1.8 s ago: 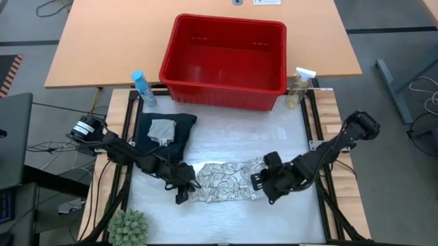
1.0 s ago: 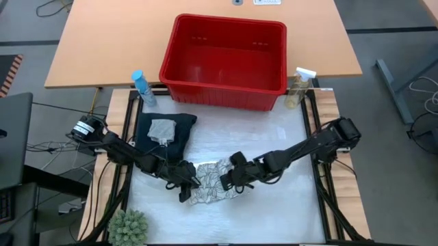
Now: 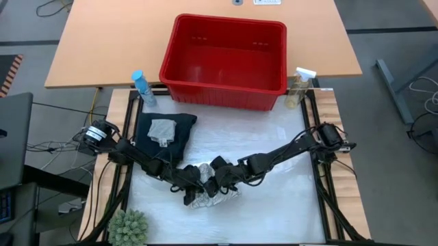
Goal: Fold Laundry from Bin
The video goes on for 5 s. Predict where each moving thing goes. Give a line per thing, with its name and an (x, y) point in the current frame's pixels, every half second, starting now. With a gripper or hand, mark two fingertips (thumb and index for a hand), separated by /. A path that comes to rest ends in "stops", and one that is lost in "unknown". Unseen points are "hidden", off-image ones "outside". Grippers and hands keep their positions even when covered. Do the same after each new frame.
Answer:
white leaf-patterned cloth: (214, 185) (213, 189) (212, 189) (212, 188) (213, 188) (213, 186) (212, 185) (209, 177) (208, 165) (194, 151) (167, 139)
robot's left gripper: (204, 191)/(204, 191) (193, 198)/(193, 198) (187, 184)/(187, 184) (200, 199)/(200, 199) (198, 202)/(198, 202) (199, 198)/(199, 198) (200, 195)/(200, 195) (200, 196)/(200, 196) (184, 171)/(184, 171) (171, 159)/(171, 159) (157, 151)/(157, 151)
robot's right gripper: (204, 184)/(207, 181) (206, 185)/(213, 179) (217, 181)/(225, 174) (224, 179)/(232, 172) (226, 181)/(234, 175) (222, 184)/(228, 179) (223, 179)/(224, 178) (220, 172)/(221, 172) (213, 165)/(213, 164) (196, 147)/(196, 146) (165, 133)/(166, 132)

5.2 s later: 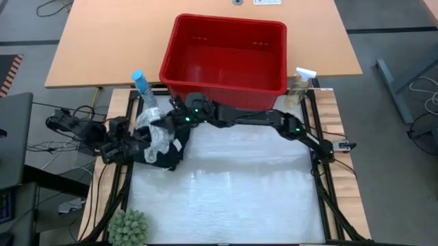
white leaf-patterned cloth: (154, 134) (158, 115) (159, 115) (166, 96) (162, 104) (161, 105) (155, 103) (146, 115) (151, 125) (156, 127) (160, 129)
robot's left gripper: (151, 147)/(151, 147) (147, 144)/(147, 144) (140, 137)/(140, 137) (175, 153)/(175, 153) (172, 125)/(172, 125) (175, 120)/(175, 120) (159, 112)/(159, 112) (142, 109)/(142, 109) (144, 129)/(144, 129) (152, 148)/(152, 148) (154, 130)/(154, 130)
robot's right gripper: (155, 123)/(155, 122) (151, 106)/(151, 106) (153, 107)/(153, 107) (161, 90)/(161, 90) (161, 90)/(161, 90) (159, 94)/(159, 94) (158, 95)/(158, 96) (156, 111)/(156, 111) (163, 127)/(163, 127) (171, 135)/(172, 135) (179, 134)/(180, 134)

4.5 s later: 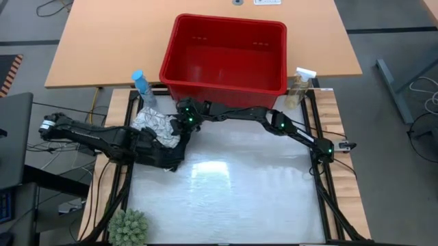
white leaf-patterned cloth: (156, 127) (160, 129) (164, 130) stops
hand on the right: outside outside outside outside outside outside outside outside outside (224, 236)/(233, 225) (229, 244)/(236, 233)
robot's left gripper: (152, 148)/(152, 148) (154, 130)/(154, 130) (156, 133)/(156, 133) (153, 137)/(153, 137) (160, 127)/(160, 127) (164, 126)/(164, 126) (163, 130)/(163, 130) (159, 114)/(159, 114) (153, 93)/(153, 93) (164, 65)/(164, 65) (200, 45)/(200, 45)
robot's right gripper: (171, 135)/(172, 135) (179, 134)/(180, 134) (181, 135)/(186, 133) (188, 129)/(193, 126) (172, 120)/(172, 120) (171, 128)/(171, 128) (180, 132)/(180, 132) (173, 117)/(174, 117) (192, 66)/(192, 66) (209, 63)/(209, 63) (210, 84)/(210, 83)

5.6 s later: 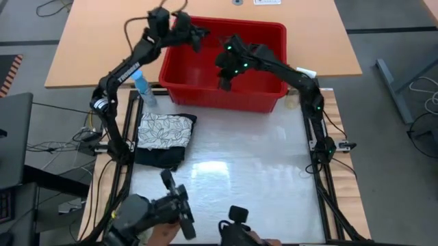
hand on the left: (179, 220)/(172, 204) (183, 220)/(176, 204) (190, 223)/(184, 208) (199, 224)/(194, 209) (203, 237)/(198, 222) outside outside outside outside outside outside
hand on the right: (245, 244)/(251, 233) (271, 245)/(276, 236) outside outside outside outside outside outside outside outside (298, 199)/(305, 186)
robot's left gripper: (210, 32)/(211, 33) (204, 33)/(205, 34) (211, 40)/(212, 41) (217, 56)/(218, 57) (217, 67)/(218, 68) (216, 85)/(216, 85) (221, 95)/(221, 95) (220, 59)/(221, 63) (212, 49)/(214, 53) (210, 49)/(213, 53) (200, 35)/(204, 40)
robot's right gripper: (217, 77)/(217, 77) (234, 54)/(235, 53) (251, 49)/(252, 48) (268, 49)/(268, 48) (281, 44)/(282, 44) (282, 46)/(282, 45) (282, 47)/(282, 46) (286, 40)/(287, 39) (284, 43)/(284, 43) (281, 41)/(282, 41) (263, 25)/(263, 24)

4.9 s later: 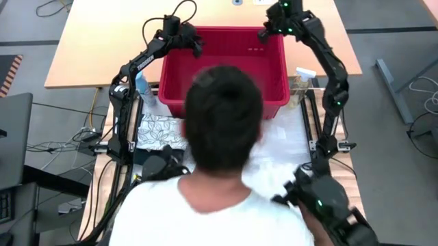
white leaf-patterned cloth: (164, 133) (164, 133) (164, 133) (164, 133) (164, 133) (164, 133) (164, 133) (164, 134) (164, 135) (168, 139) (179, 142)
dark folded garment: (164, 143) (164, 143) (164, 143) (164, 143) (164, 143) (164, 143) (164, 143) (164, 143) (164, 143) (168, 146) (181, 148)
hand on the right: (298, 203)/(305, 190) (300, 182)/(305, 169) (292, 187)/(301, 174) outside outside outside outside outside outside outside outside
robot's left gripper: (203, 40)/(206, 44) (192, 28)/(197, 33) (195, 15)/(200, 20) (180, 8)/(182, 16) (154, 49)/(156, 56) (166, 97)/(167, 99) (166, 112)/(166, 112) (164, 123)/(164, 123) (161, 137)/(161, 137) (169, 143)/(169, 143) (181, 146)/(181, 146)
robot's right gripper: (266, 27)/(267, 27) (257, 28)/(257, 28) (255, 20)/(256, 20) (263, 31)/(263, 31) (291, 58)/(291, 58) (292, 83)/(292, 82) (300, 89)/(300, 88) (309, 87)/(309, 86) (310, 87)/(310, 86) (310, 87)/(310, 86) (311, 83)/(311, 82)

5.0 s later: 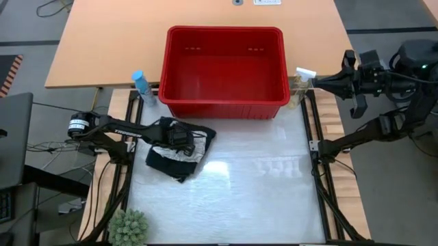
white leaf-patterned cloth: (179, 142) (190, 149) (201, 156) (208, 161) stops
dark folded garment: (181, 148) (190, 152) (199, 157) (204, 160) stops
robot's left gripper: (181, 146)/(181, 146) (200, 156)/(200, 156) (210, 154)/(210, 154) (210, 156)/(210, 156) (211, 159)/(211, 159) (219, 161)/(219, 161) (211, 150)/(212, 152) (193, 146)/(196, 153) (191, 144)/(195, 152) (192, 129)/(194, 134) (190, 113)/(190, 113)
robot's right gripper: (311, 83)/(311, 82) (298, 85)/(298, 84) (271, 93)/(271, 92) (249, 134)/(249, 133) (251, 170)/(251, 169) (259, 189)/(260, 189) (261, 208)/(262, 207) (255, 211)/(256, 210) (239, 181)/(241, 181) (240, 131)/(240, 131) (243, 111)/(243, 111)

